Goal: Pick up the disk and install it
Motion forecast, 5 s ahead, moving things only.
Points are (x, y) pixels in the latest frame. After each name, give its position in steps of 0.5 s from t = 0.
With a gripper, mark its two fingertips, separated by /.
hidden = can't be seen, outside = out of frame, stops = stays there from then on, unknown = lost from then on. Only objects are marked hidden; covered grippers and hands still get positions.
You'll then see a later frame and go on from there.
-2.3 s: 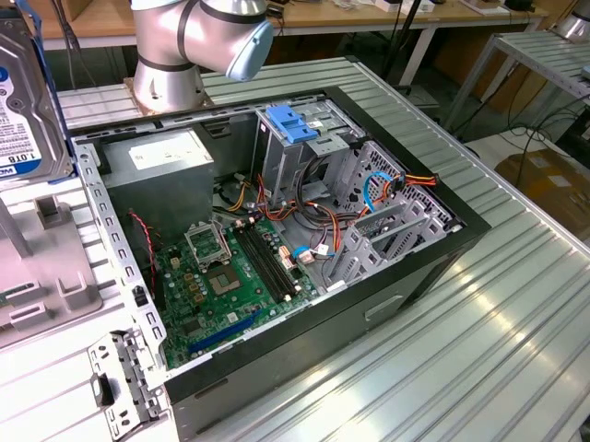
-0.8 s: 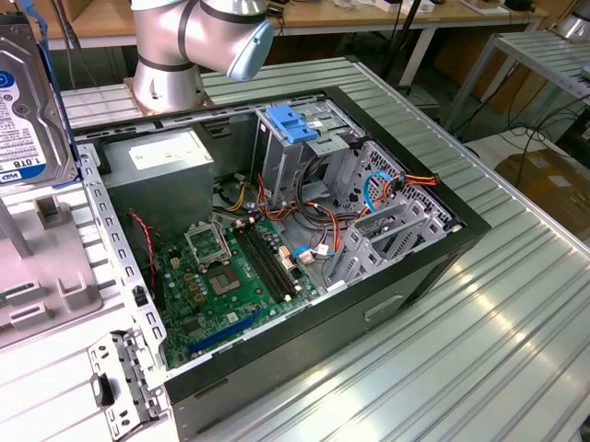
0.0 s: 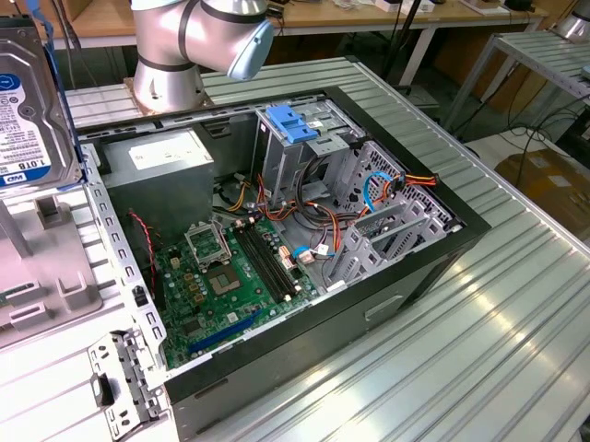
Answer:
hard disk in blue caddy: (7, 117) (9, 118) (11, 119) (13, 119) (15, 120) (18, 121) (22, 123) (28, 124) (32, 125) (37, 127) (41, 129)
gripper: outside outside outside outside outside outside outside outside outside/(1, 136) (1, 118)/(5, 138) (5, 119)/(10, 139)

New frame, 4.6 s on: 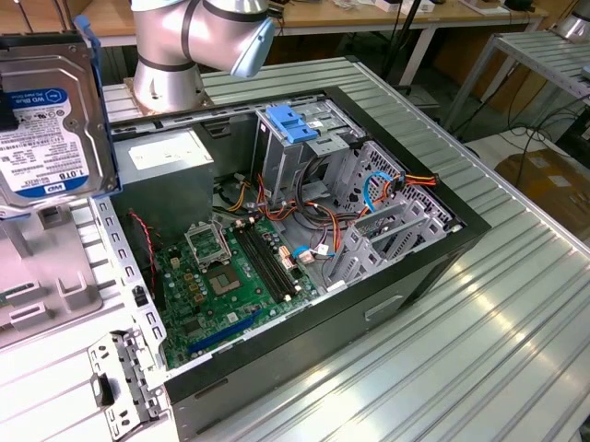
hard disk in blue caddy: (38, 127) (41, 129) (45, 131) (48, 133) (52, 135) (56, 137) (60, 138) (65, 140) (69, 141) (74, 143) (80, 144)
gripper: (2, 118)/(7, 138) (6, 119)/(11, 139) (10, 121)/(15, 141) (14, 123)/(19, 144) (20, 126)/(25, 147) (24, 128)/(29, 149) (28, 130)/(34, 150) (33, 131)/(39, 152) (39, 132)/(45, 153) (45, 134)/(52, 155) (50, 135)/(57, 156)

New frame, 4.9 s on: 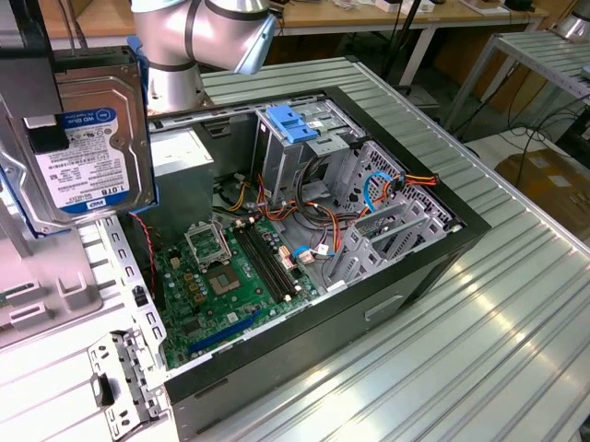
hard disk in blue caddy: (78, 144) (84, 145) (90, 146) (96, 146) (94, 136) (94, 133) (97, 132) (104, 133) (110, 134) (117, 135) (122, 136)
gripper: (49, 135)/(56, 156) (57, 136)/(64, 157) (63, 137)/(70, 158) (69, 138)/(77, 159) (72, 134)/(80, 155) (70, 119)/(79, 142) (75, 120)/(84, 143) (82, 121)/(91, 143) (90, 121)/(100, 144) (97, 122)/(106, 145) (102, 123)/(111, 146)

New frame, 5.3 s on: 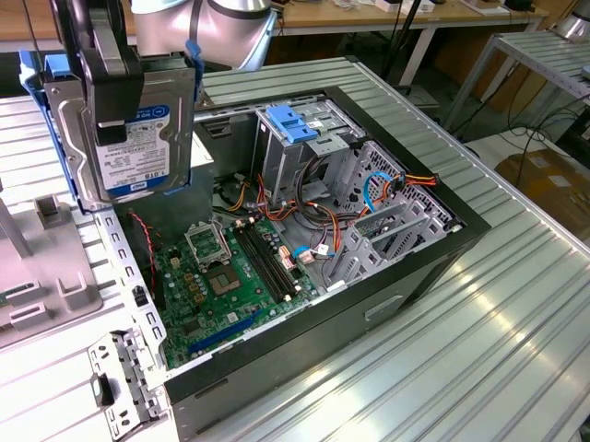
hard disk in blue caddy: (124, 136) (128, 137) (132, 138) (136, 139) (141, 139) (147, 140) (157, 144) (168, 148) (178, 152) (187, 157) (195, 161)
gripper: (105, 124)/(115, 146) (110, 124)/(119, 147) (113, 125)/(123, 147) (117, 125)/(127, 148) (122, 126)/(132, 149) (128, 127)/(138, 149) (133, 127)/(143, 150) (153, 133)/(164, 156) (164, 141)/(176, 164) (170, 145)/(182, 168) (177, 149)/(190, 172)

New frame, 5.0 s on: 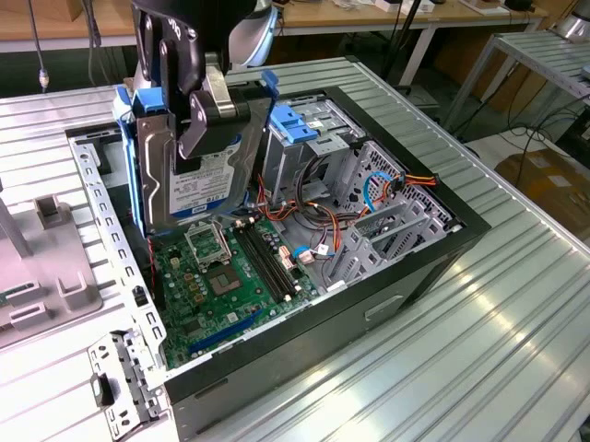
hard disk in blue caddy: (195, 161) (200, 163) (206, 165) (211, 166) (217, 168) (223, 170) (228, 171) (235, 174) (242, 176) (249, 178) (256, 180)
gripper: (177, 149)/(190, 172) (184, 152)/(197, 176) (189, 154)/(202, 178) (195, 156)/(208, 180) (200, 157)/(213, 181) (204, 158)/(217, 182) (208, 160)/(222, 184) (214, 162)/(227, 186) (221, 165)/(235, 189) (229, 167)/(243, 191) (235, 169)/(249, 193)

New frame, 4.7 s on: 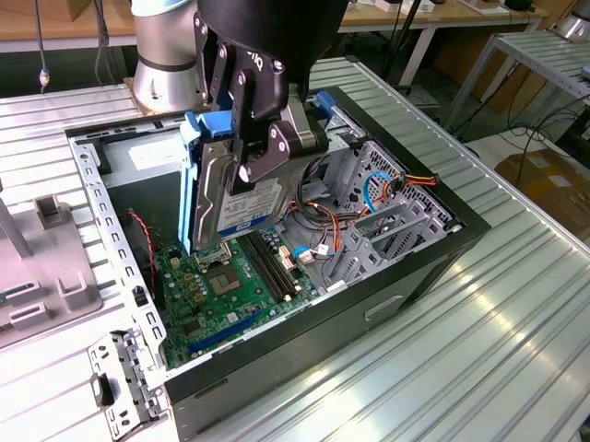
hard disk in blue caddy: (252, 179) (259, 180) (266, 182) (273, 184) (280, 186) (287, 188) (295, 190) (303, 192) (307, 194) (310, 195) (313, 195)
gripper: (231, 168)/(245, 192) (237, 170)/(252, 194) (243, 171)/(257, 195) (252, 172)/(267, 196) (260, 174)/(275, 197) (269, 175)/(284, 199) (277, 177)/(292, 201) (283, 179)/(298, 202) (287, 181)/(303, 205) (290, 181)/(306, 205) (293, 182)/(308, 206)

